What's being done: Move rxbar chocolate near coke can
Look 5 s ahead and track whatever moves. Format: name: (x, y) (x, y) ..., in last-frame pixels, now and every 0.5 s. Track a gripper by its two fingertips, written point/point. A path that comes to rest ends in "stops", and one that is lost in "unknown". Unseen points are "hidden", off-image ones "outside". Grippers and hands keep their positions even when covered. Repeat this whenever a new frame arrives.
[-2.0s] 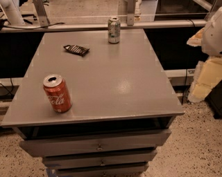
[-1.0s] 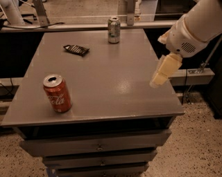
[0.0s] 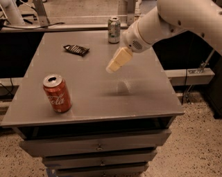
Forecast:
black chocolate rxbar: (77, 50) (77, 50) (77, 50) (77, 50) (77, 50) (77, 50) (77, 50) (76, 50) (75, 49) (76, 42) (79, 44)
robot gripper: (109, 71)/(123, 34) (94, 68)/(112, 34) (77, 61)/(100, 35) (70, 59)/(92, 37) (63, 57)/(85, 39) (65, 59)/(85, 41) (67, 59)/(85, 42) (70, 55)/(81, 45) (74, 52)/(77, 47) (75, 45)/(79, 40) (80, 46)/(84, 40)

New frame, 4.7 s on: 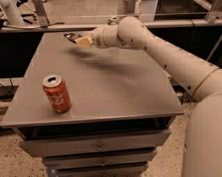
black chocolate rxbar: (77, 39) (80, 46) (83, 55) (85, 64) (87, 73) (84, 77) (83, 77) (83, 81) (85, 87) (86, 92) (85, 93)
robot gripper: (76, 41)/(79, 37) (82, 49)/(86, 42) (86, 58)/(89, 50) (89, 68)/(91, 58) (92, 77)/(92, 66) (90, 80)/(89, 68) (89, 81)/(87, 68) (89, 83)/(86, 71) (91, 90)/(88, 78) (92, 95)/(89, 84) (92, 96)/(89, 85)

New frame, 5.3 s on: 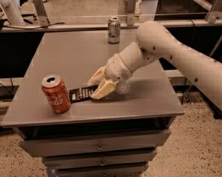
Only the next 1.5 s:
robot gripper: (91, 97)/(88, 85) (95, 98)/(89, 76) (100, 98)/(91, 67) (102, 99)/(91, 61)

